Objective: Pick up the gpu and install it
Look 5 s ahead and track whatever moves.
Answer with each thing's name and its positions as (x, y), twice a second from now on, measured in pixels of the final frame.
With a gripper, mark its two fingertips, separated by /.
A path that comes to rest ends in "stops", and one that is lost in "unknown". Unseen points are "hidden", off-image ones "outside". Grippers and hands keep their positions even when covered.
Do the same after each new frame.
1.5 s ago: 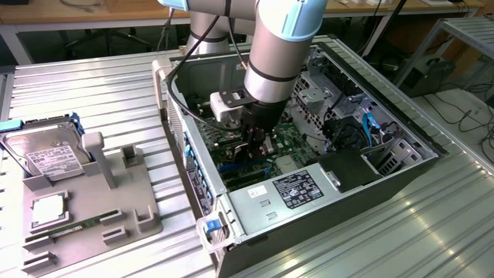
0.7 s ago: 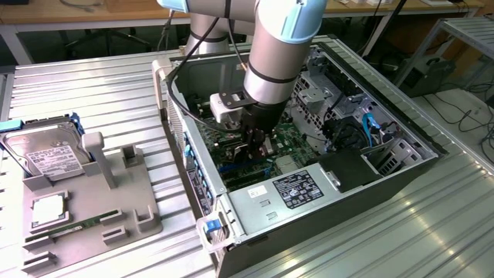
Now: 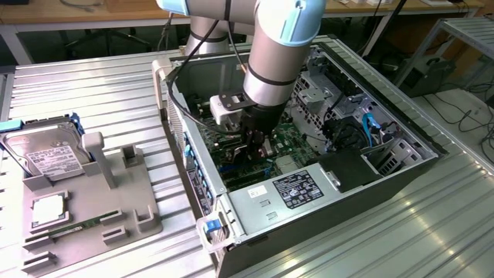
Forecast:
gripper: (244, 155)/(248, 162) (244, 155)/(248, 162) (244, 155)/(248, 162) (244, 157)/(247, 164) (244, 157)/(247, 164) (244, 157)/(247, 164) (244, 157)/(247, 164) (242, 157)/(246, 164) (242, 157)/(246, 164) (242, 152)/(247, 162) (245, 142)/(250, 152)

